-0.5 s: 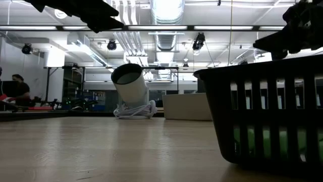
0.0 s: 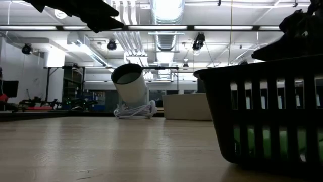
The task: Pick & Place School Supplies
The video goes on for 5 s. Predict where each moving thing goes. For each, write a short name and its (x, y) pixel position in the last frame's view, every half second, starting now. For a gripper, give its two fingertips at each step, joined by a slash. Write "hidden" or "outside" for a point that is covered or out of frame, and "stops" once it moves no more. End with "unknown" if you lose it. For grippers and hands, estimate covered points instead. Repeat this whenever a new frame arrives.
robot's left gripper: (122, 26)/(117, 15) (122, 26)/(117, 15) (122, 26)/(117, 15) (120, 27)/(115, 15) (97, 24)/(88, 11) (86, 34)/(75, 18) (84, 60)/(74, 45) stops

